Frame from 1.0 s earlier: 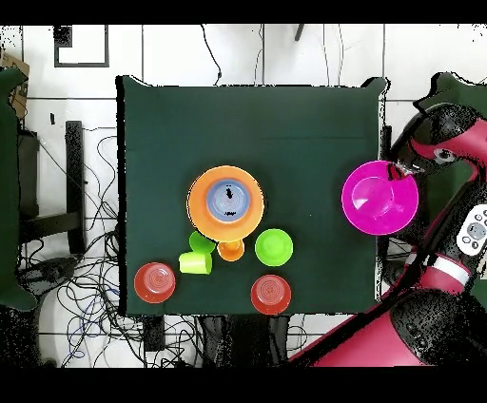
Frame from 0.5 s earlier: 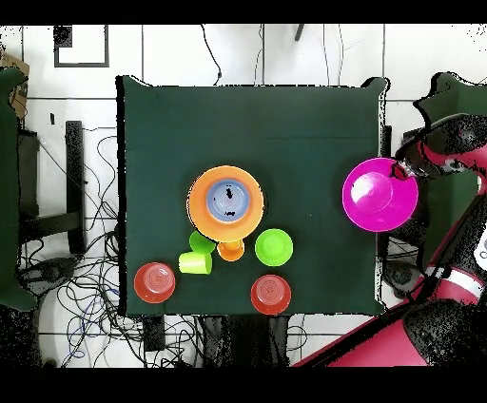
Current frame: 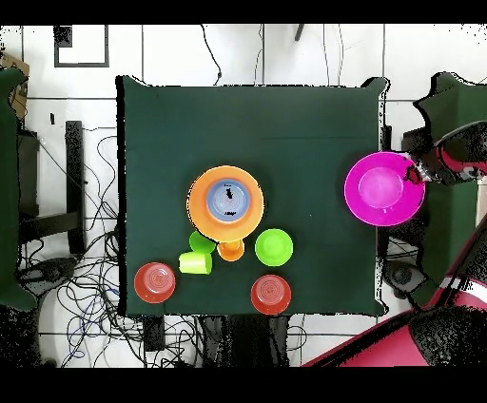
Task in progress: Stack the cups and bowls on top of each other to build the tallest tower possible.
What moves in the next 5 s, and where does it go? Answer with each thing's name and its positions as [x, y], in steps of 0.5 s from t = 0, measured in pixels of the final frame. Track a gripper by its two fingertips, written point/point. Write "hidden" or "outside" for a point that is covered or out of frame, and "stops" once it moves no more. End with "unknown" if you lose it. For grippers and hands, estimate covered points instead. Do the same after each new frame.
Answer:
large magenta bowl: [385, 189] [391, 189] [384, 170] [372, 160] [371, 176] [392, 213] [379, 233] [352, 232] [333, 228] [314, 221] [281, 209]
gripper: [406, 176]/[406, 176] [414, 176]/[414, 176] [411, 167]/[411, 167] [402, 164]/[402, 164] [403, 180]/[403, 180] [425, 218]/[425, 218] [412, 236]/[412, 236] [382, 235]/[382, 235] [365, 232]/[365, 232] [350, 226]/[350, 226] [316, 217]/[316, 217]

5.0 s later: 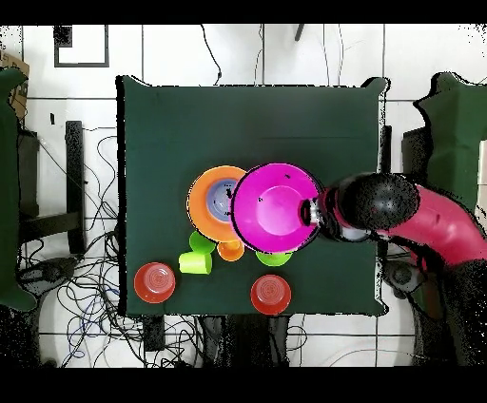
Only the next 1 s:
large magenta bowl: [277, 208] [252, 194] [236, 187]
gripper: [307, 214]/[307, 214] [282, 202]/[282, 202] [267, 198]/[267, 198]

